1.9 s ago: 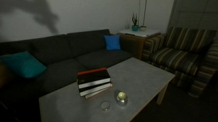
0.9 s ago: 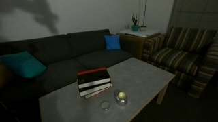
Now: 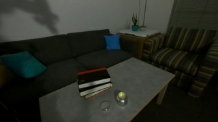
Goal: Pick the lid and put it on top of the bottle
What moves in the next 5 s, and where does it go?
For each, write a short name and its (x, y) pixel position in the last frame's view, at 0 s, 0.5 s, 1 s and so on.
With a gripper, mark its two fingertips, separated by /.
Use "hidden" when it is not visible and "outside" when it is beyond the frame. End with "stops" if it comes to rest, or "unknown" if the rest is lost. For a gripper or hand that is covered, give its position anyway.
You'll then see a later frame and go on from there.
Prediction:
gripper: outside outside outside outside outside/(37, 6) (58, 20)/(53, 24) (77, 57)/(69, 52) (80, 58)/(72, 54) (93, 78)/(81, 71) (96, 87)/(84, 80) (95, 97)/(83, 89)

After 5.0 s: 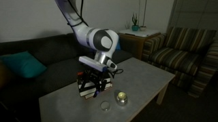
gripper: (95, 97)/(83, 89) (93, 118)/(81, 109) (93, 117)/(83, 107) (94, 115)/(84, 106) (99, 112)/(90, 104) (103, 112)/(94, 104) (103, 113)/(94, 104) (107, 109)/(99, 101) (109, 110)/(100, 102) (112, 105)/(103, 98) (114, 103)/(105, 97)

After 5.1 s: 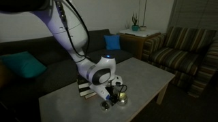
gripper: (113, 104)/(104, 98) (112, 107)/(104, 100) (108, 110)/(101, 102) (104, 111)/(99, 101) (105, 115)/(101, 104) (109, 112)/(104, 101) (108, 109)/(104, 98) (108, 111)/(105, 101) stops

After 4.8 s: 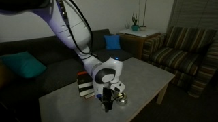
round silver lid: (106, 106) (106, 107) (106, 107) (107, 108) (108, 111) (110, 114) stops
gripper: (107, 111)/(104, 101) (107, 111)/(104, 101) (107, 110)/(105, 102) (107, 106)/(106, 103) (108, 107)/(106, 103) (112, 111)/(105, 103) (107, 111)/(100, 102) (110, 119)/(103, 108) (118, 114)/(110, 104) (114, 115)/(107, 105) (114, 114)/(106, 105)

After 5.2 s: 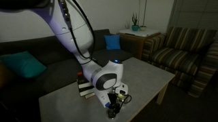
gripper: (114, 114)/(106, 105) (114, 114)/(107, 105) (117, 116)/(109, 106) (119, 119)/(109, 110) (118, 120)/(109, 109) (115, 119)/(109, 107) (115, 119)/(111, 108) (117, 120)/(111, 109) (120, 120)/(111, 111) (117, 117)/(107, 108) (118, 117)/(108, 109)

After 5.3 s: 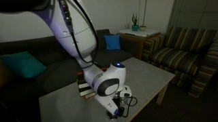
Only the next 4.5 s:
round silver lid: (111, 115) (112, 115) (115, 114) (117, 113) (118, 115) (119, 114) (116, 113) (115, 112) (116, 113) (119, 108)
gripper: (117, 117)/(109, 110) (117, 117)/(110, 110) (121, 115)/(115, 109) (123, 114)/(117, 108) (123, 117)/(118, 111) (125, 115)/(119, 109) (121, 114)/(115, 108) (120, 113)/(114, 107) (120, 113)/(114, 107) (122, 112)/(116, 106)

